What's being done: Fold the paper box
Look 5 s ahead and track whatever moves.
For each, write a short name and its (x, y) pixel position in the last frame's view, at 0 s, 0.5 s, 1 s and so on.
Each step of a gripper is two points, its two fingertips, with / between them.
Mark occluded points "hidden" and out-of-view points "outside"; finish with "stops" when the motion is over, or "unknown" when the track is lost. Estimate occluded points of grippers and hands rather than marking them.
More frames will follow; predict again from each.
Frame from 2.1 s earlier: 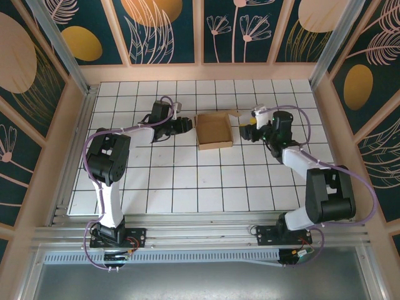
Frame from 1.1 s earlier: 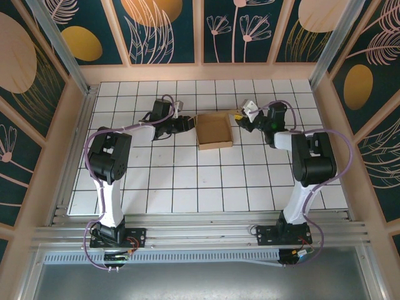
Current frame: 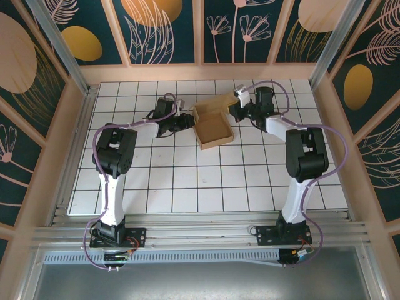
brown cardboard box: (214, 121) (212, 119) (210, 118) (210, 121) (210, 126) (210, 130) (211, 132) (211, 133) (211, 133) (210, 134) (212, 138)
robot's left gripper: (191, 123)/(194, 122) (190, 123)/(194, 122) (190, 122)/(193, 121) (190, 123)/(193, 121) (189, 123)/(193, 122) (185, 126)/(191, 124) (183, 124)/(189, 122) (177, 119)/(182, 117) (186, 88)/(195, 86) (190, 126)/(198, 124) (192, 130)/(198, 128)
robot's right gripper: (228, 107)/(228, 107) (225, 106)/(225, 106) (223, 106)/(224, 106) (224, 111)/(225, 111) (225, 116)/(225, 116) (224, 131)/(225, 131) (224, 137)/(229, 137) (230, 134)/(238, 134) (234, 96)/(245, 99) (227, 131)/(236, 134) (225, 136)/(234, 139)

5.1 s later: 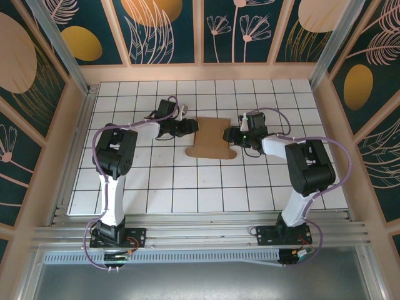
brown cardboard box: (212, 139) (210, 137) (210, 134) (212, 134) (212, 134) (213, 134) (215, 131) (212, 122) (210, 121) (210, 121) (210, 125)
robot's left gripper: (192, 131)/(198, 129) (194, 132)/(199, 130) (193, 129)/(199, 126) (192, 115)/(205, 111) (191, 129)/(203, 122) (200, 135)/(206, 127) (204, 133)/(207, 126) (201, 121)/(203, 114) (200, 122)/(202, 115) (198, 121)/(201, 111) (152, 89)/(167, 84)
robot's right gripper: (224, 136)/(233, 139) (222, 134)/(226, 136) (222, 130)/(225, 132) (226, 131)/(228, 133) (226, 132)/(228, 133) (226, 132)/(228, 133) (230, 129)/(235, 134) (212, 147)/(226, 128) (214, 138)/(221, 120) (216, 130)/(219, 121) (213, 135)/(214, 123)

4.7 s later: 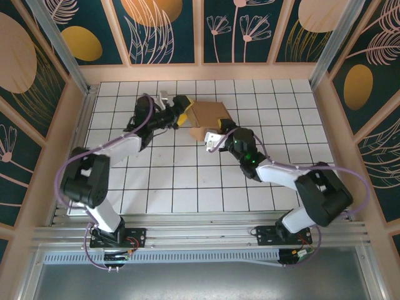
brown cardboard box: (211, 121) (209, 128) (212, 140) (212, 145) (213, 144) (213, 144) (213, 144) (213, 143) (213, 143) (213, 141) (213, 139)
robot's left gripper: (187, 115)/(192, 102) (147, 97)/(164, 95) (157, 109)/(172, 105) (165, 113)/(178, 111) (180, 112)/(193, 121) (182, 126)/(195, 132) (184, 129)/(194, 134) (187, 129)/(193, 132) (189, 129)/(194, 131) (191, 130)/(194, 131) (193, 128)/(196, 128)
robot's right gripper: (216, 131)/(219, 121) (213, 137)/(214, 124) (217, 153)/(217, 138) (213, 144)/(215, 124) (235, 124)/(247, 111) (239, 131)/(247, 130) (232, 137)/(238, 135) (234, 133)/(239, 131) (234, 132)/(237, 132) (232, 133)/(234, 132) (233, 129)/(233, 129)

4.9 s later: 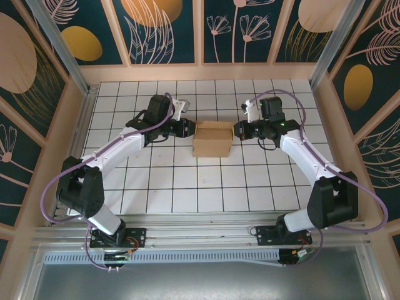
robot's left gripper: (193, 128)/(196, 128) (193, 129)/(196, 129) (193, 129)/(196, 129) (193, 131)/(196, 131) (194, 130)/(195, 130) (193, 129)/(194, 129) (189, 128)/(190, 128) (187, 134)/(191, 133) (188, 135)/(194, 134) (185, 135)/(194, 134) (183, 135)/(194, 133)
robot's right gripper: (233, 130)/(233, 130) (232, 129)/(232, 129) (231, 129)/(231, 129) (231, 130)/(231, 130) (231, 130)/(231, 130) (230, 130)/(230, 130) (228, 131)/(228, 131) (226, 136)/(227, 136) (221, 139)/(229, 140) (220, 137)/(230, 138) (221, 129)/(232, 132)

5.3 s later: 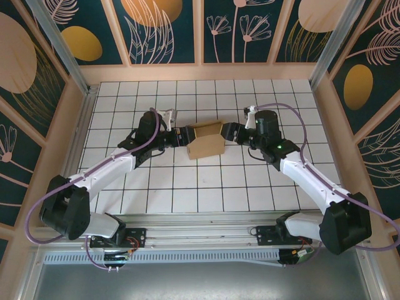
brown cardboard box: (206, 140) (206, 142) (206, 142) (206, 142) (206, 141) (207, 145) (211, 159) (212, 163) (211, 154) (204, 131) (204, 131)
robot's left gripper: (183, 135)/(195, 133) (173, 129)/(184, 123) (178, 136)/(187, 123) (183, 137)/(189, 129) (186, 137)/(189, 133) (187, 138)/(190, 136) (177, 181)/(190, 172) (188, 159)/(202, 157) (194, 151)/(202, 151) (186, 129)/(195, 126) (147, 108)/(170, 105)
robot's right gripper: (222, 129)/(233, 131) (231, 115)/(240, 120) (223, 120)/(230, 124) (222, 125)/(228, 128) (221, 130)/(228, 132) (223, 136)/(227, 137) (227, 166)/(235, 169) (227, 165)/(234, 168) (225, 154)/(229, 157) (219, 127)/(224, 130) (257, 106)/(271, 112)

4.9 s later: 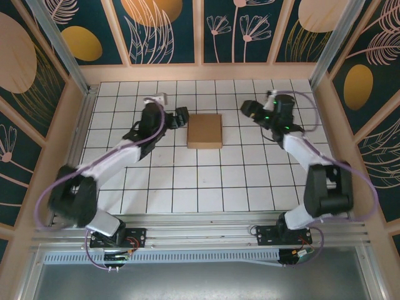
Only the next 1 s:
robot's left gripper: (165, 113)/(184, 110) (104, 144)/(127, 136) (105, 144)/(127, 139)
robot's right gripper: (241, 106)/(251, 112) (273, 135)/(291, 141) (269, 137)/(290, 140)

